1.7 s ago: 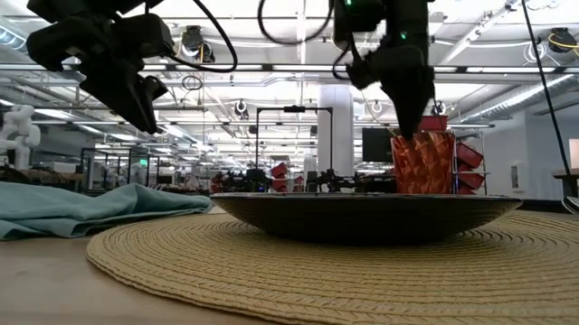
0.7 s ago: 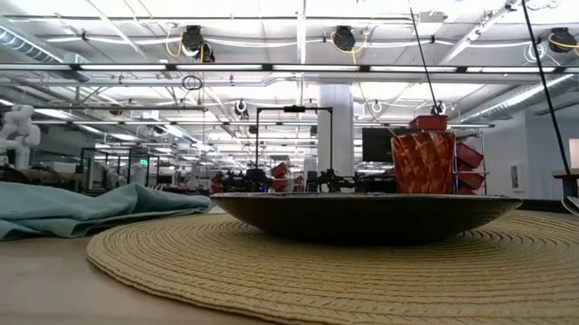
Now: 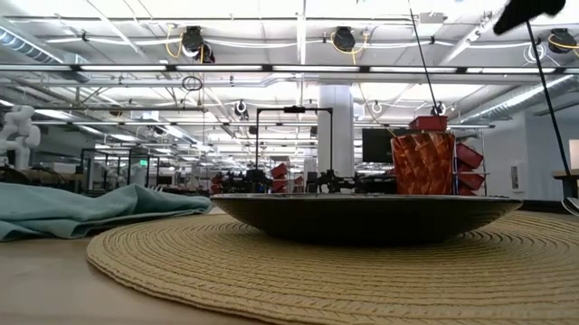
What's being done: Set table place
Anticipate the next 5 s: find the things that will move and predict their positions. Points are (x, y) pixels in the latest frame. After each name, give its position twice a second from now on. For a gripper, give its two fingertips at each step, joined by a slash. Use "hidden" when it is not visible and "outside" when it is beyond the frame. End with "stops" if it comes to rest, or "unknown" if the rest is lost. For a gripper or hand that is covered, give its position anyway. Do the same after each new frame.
robot's left gripper: outside (17, 14)/(10, 7) (40, 30)/(32, 25) outside outside outside outside outside outside outside outside
robot's right gripper: (494, 27)/(495, 30) (491, 44)/(487, 50) (500, 13)/(494, 21) outside/(509, 7) (490, 24)/(483, 31) (465, 48)/(462, 53) (477, 52)/(471, 59) (468, 61)/(463, 67) stops

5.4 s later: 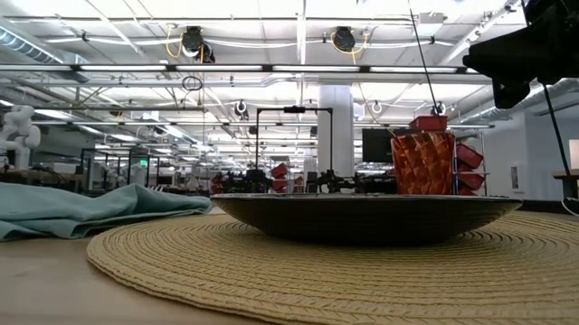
robot's left gripper: outside outside outside outside (152, 35)/(152, 31) (160, 82)/(160, 81) (157, 64)/(156, 62) (160, 77)/(159, 75) (161, 77)/(160, 76) (162, 95)/(161, 94) (161, 100)/(160, 99)
robot's right gripper: (468, 54)/(463, 61) (468, 55)/(463, 62) (459, 69)/(456, 77) (458, 72)/(456, 79) (462, 86)/(459, 92) (457, 101)/(457, 104) (452, 74)/(453, 77) (432, 84)/(431, 85) (428, 59)/(428, 59) (425, 106)/(425, 106) (426, 116)/(426, 116)

